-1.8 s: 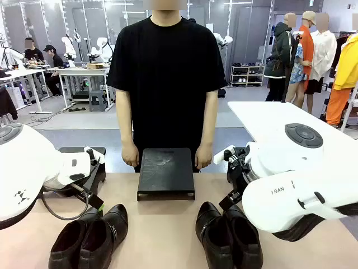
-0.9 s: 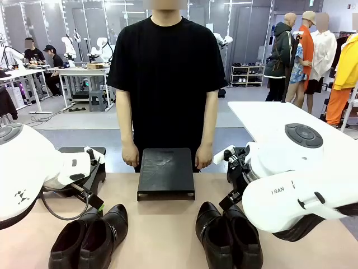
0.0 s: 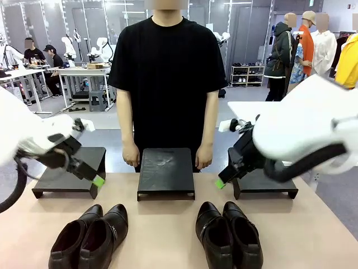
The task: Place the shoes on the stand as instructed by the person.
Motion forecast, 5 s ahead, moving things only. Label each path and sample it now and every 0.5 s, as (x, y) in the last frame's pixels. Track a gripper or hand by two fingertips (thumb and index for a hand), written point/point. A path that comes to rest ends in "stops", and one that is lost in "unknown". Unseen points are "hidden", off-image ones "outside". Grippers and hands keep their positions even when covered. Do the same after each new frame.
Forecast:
hand on the left: (138, 163)/(135, 166) (139, 163)/(136, 166) (140, 163)/(138, 166) (142, 162)/(139, 166) (141, 157)/(137, 160) (125, 131)/(120, 134) (135, 133)/(135, 139) (145, 134)/(150, 144) (147, 133)/(152, 144) (150, 128)/(151, 140) (150, 125)/(148, 137)
hand on the right: (196, 165)/(199, 169) (196, 165)/(200, 169) (197, 165)/(201, 168) (200, 165)/(204, 168) (203, 165)/(207, 168) (208, 166)/(211, 169) (204, 163)/(208, 166) (201, 160)/(204, 163) (200, 163)/(203, 166) (205, 165)/(208, 169) (204, 165)/(207, 169)
robot's left gripper: (100, 183)/(85, 176) (44, 158)/(44, 166) outside outside outside outside outside outside outside outside (26, 176)/(13, 185)
robot's right gripper: (238, 177)/(219, 184) (278, 172)/(271, 166) outside outside stops

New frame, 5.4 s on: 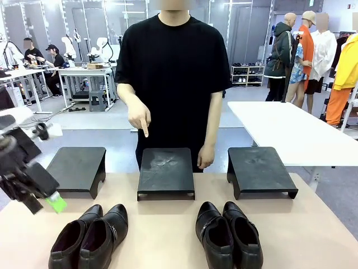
black leather shoe: (73, 239) (73, 239) (73, 239) (73, 239) (74, 239) (74, 239) (72, 235) (63, 223) (54, 215) (62, 212) (91, 191)
black leather shoe: (103, 239) (103, 239) (103, 239) (103, 239) (103, 239) (103, 239) (102, 234) (95, 221) (87, 211) (94, 208) (120, 188)
robot's left gripper: (60, 208)/(40, 209) (85, 215)/(58, 216) (92, 224)/(65, 223) (98, 233)/(69, 234) (94, 247)/(81, 247) (88, 251)/(87, 251) (89, 248)/(86, 249) (79, 222)/(76, 223) (70, 217)/(67, 217) (71, 220)/(68, 220) (111, 189)/(108, 189)

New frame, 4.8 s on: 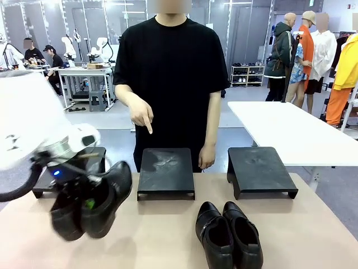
black leather shoe: (75, 203) (115, 173) (138, 162) (150, 159) (155, 162) stops
black leather shoe: (106, 200) (142, 170) (163, 160) (173, 158) (176, 161) stops
hand on the left: (152, 122)/(151, 133) (153, 120)/(152, 132) (153, 120)/(152, 132) (152, 120)/(152, 132) (152, 120)/(152, 132) (152, 120)/(152, 132) (146, 124)/(145, 134) (129, 140)/(125, 143) (137, 156)/(134, 159) (141, 160)/(138, 164) (142, 163)/(139, 166)
robot's left gripper: (91, 207)/(87, 207) (132, 170)/(130, 170) (157, 162)/(155, 162) (163, 163)/(161, 163) (167, 165)/(165, 165) (171, 167)/(161, 167) (173, 165)/(160, 165) (177, 162)/(155, 162) stops

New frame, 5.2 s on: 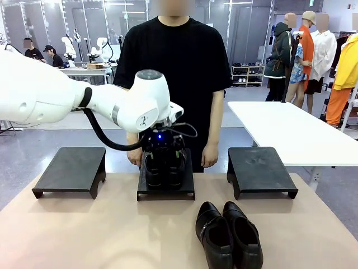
hand on the left: (140, 163)/(138, 166) (141, 163)/(139, 166) (142, 163)/(139, 166) (145, 159)/(142, 163) (147, 158)/(142, 162) (144, 162)/(139, 167) (140, 167)/(136, 172) (135, 169)/(131, 173) (138, 169)/(134, 173) (141, 166)/(137, 170) (144, 163)/(140, 168)
hand on the right: (202, 164)/(205, 168) (202, 164)/(205, 168) (203, 164)/(206, 168) (204, 164)/(208, 167) (206, 161)/(209, 165) (218, 121)/(226, 120) (230, 84)/(246, 83) (221, 120)/(236, 132) (222, 120)/(237, 133) stops
robot's left gripper: (178, 157)/(155, 158) (175, 139)/(151, 144) (115, 131)/(97, 148) (33, 148)/(32, 171) outside outside stops
robot's right gripper: outside outside outside outside outside outside outside outside outside outside (296, 198)/(278, 183)

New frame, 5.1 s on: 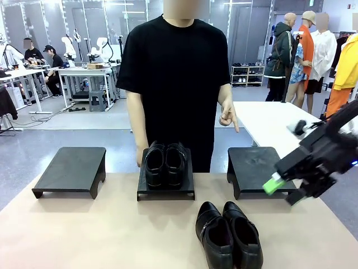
black leather shoe: (215, 237) (215, 237) (215, 237) (215, 237) (214, 237) (213, 238) (215, 234) (233, 199) (247, 178) (249, 179) (253, 168)
black leather shoe: (244, 237) (244, 237) (244, 237) (244, 237) (242, 237) (241, 237) (242, 233) (261, 199) (275, 178) (276, 179) (280, 169)
hand on the right: (224, 118)/(238, 132) (225, 119)/(239, 133) (226, 119)/(240, 133) (226, 118)/(241, 133) (225, 118)/(240, 132) (224, 117)/(239, 132) (223, 116)/(238, 130) (222, 115)/(237, 128) (222, 113)/(236, 127) (221, 112)/(236, 126) (220, 111)/(235, 124)
robot's right gripper: (287, 204)/(266, 191) (256, 221)/(230, 214) (247, 231)/(218, 229) (246, 240)/(217, 239) (236, 252)/(226, 253) (233, 252)/(227, 253) (232, 250)/(229, 251) (251, 206)/(248, 206) (269, 185)/(266, 185) (269, 188)/(267, 188) (272, 178)/(269, 178)

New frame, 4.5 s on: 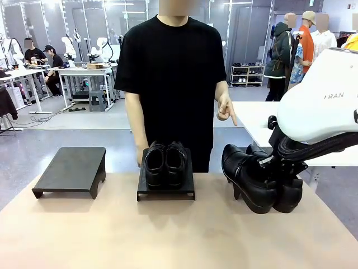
black leather shoe: (249, 179) (253, 168) (253, 149) (251, 150) (251, 154) (251, 159) stops
black leather shoe: (276, 179) (280, 169) (279, 150) (274, 152) (273, 156) (272, 160) stops
hand on the left: (144, 163)/(140, 167) (144, 162)/(139, 166) (143, 161)/(139, 166) (143, 161)/(139, 166) (144, 161)/(140, 166) (145, 161)/(140, 165) (147, 160)/(143, 165) (152, 159)/(148, 163) (146, 161)/(143, 165) (139, 164)/(137, 167) (137, 164)/(134, 168)
hand on the right: (221, 112)/(236, 126) (220, 111)/(235, 124) (219, 109)/(234, 121) (220, 107)/(236, 120) (220, 125)/(231, 135) (220, 144)/(226, 150) (221, 157)/(224, 161) (224, 163)/(225, 166) (211, 164)/(214, 168) (198, 165)/(202, 169) (197, 166)/(200, 169)
robot's right gripper: (269, 188)/(267, 188) (272, 178)/(269, 178) (271, 158)/(269, 157) (267, 160)/(265, 160) (266, 166)/(264, 166) (265, 170)/(263, 170) (273, 169)/(256, 168) (275, 166)/(254, 164) (276, 165)/(254, 164) (276, 165)/(254, 164) (276, 162)/(254, 160)

